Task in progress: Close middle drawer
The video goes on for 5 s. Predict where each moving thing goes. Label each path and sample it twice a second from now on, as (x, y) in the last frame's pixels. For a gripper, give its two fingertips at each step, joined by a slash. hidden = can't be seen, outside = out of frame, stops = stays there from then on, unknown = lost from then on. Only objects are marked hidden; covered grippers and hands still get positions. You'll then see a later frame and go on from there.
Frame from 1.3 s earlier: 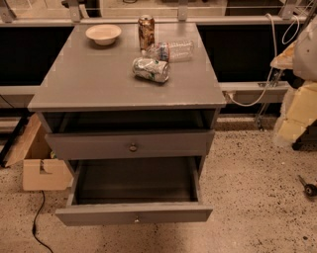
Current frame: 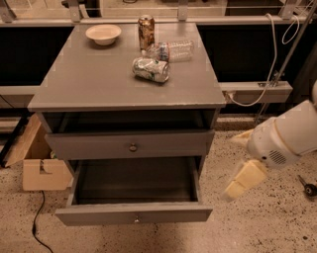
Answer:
gray drawer with round knob: (135, 192) (135, 192) (135, 192) (135, 192) (135, 192) (135, 192) (135, 192) (135, 192) (135, 189) (136, 185) (136, 182)
robot gripper: (231, 140)/(226, 198) (221, 154)/(215, 210) (212, 168)/(203, 221) (203, 183)/(193, 229) (194, 200)/(188, 230) (186, 213)/(184, 230) (183, 217)/(183, 229) (179, 222)/(182, 228) (175, 218)/(179, 223) (172, 212)/(176, 217) (173, 207)/(177, 211)

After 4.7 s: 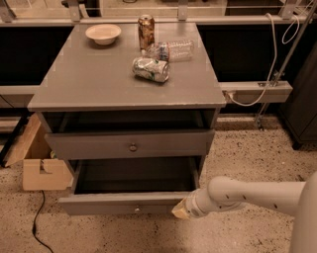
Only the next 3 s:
gray drawer with round knob: (136, 184) (136, 181) (136, 178) (136, 176) (136, 173) (136, 171) (136, 168)
robot gripper: (172, 211)/(176, 215) (174, 205)/(177, 209) (176, 197)/(179, 200) (176, 190)/(178, 193) (175, 184)/(177, 188) (176, 184)/(178, 187) (178, 183)/(180, 186)

